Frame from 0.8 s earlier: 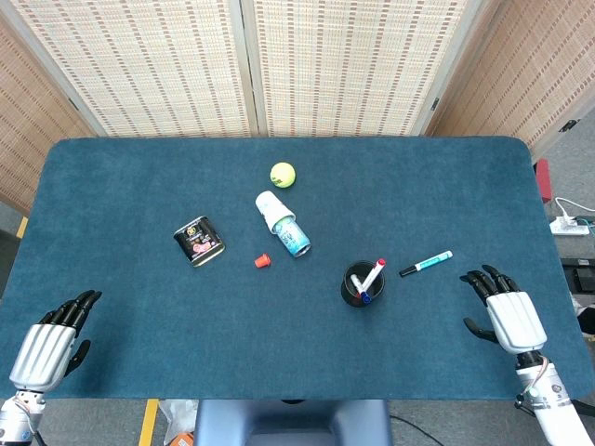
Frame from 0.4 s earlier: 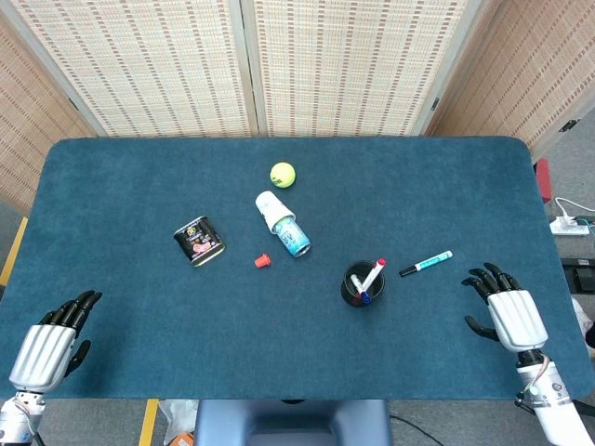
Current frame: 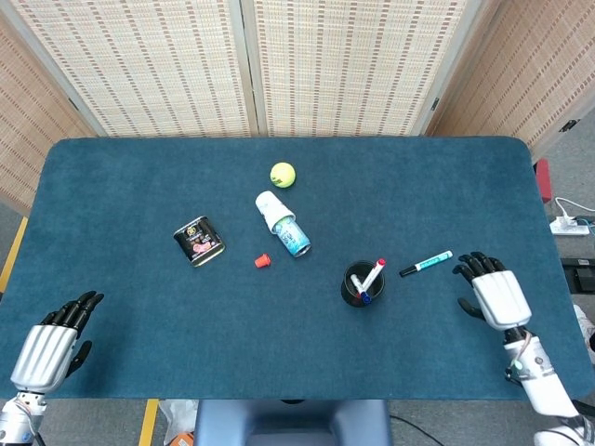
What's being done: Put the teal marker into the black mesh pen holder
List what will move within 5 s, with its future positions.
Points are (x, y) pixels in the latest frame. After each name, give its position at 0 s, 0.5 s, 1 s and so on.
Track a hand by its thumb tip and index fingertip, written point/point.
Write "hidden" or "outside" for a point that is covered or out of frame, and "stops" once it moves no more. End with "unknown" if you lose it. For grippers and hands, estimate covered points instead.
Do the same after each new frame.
teal marker: (426, 264) (426, 264) (426, 264) (425, 263) (426, 264) (426, 262) (417, 262) (399, 264) (384, 271) (375, 281) (371, 289)
right robot hand: (459, 299)/(454, 271) (438, 288)/(432, 262) (427, 279)/(422, 256) (423, 271)/(418, 253) (423, 270)/(420, 254) (422, 267)/(420, 254) (410, 269)/(412, 256) (391, 269)/(395, 258) (380, 277)/(383, 265) (375, 286)/(375, 274) (372, 291)/(370, 274)

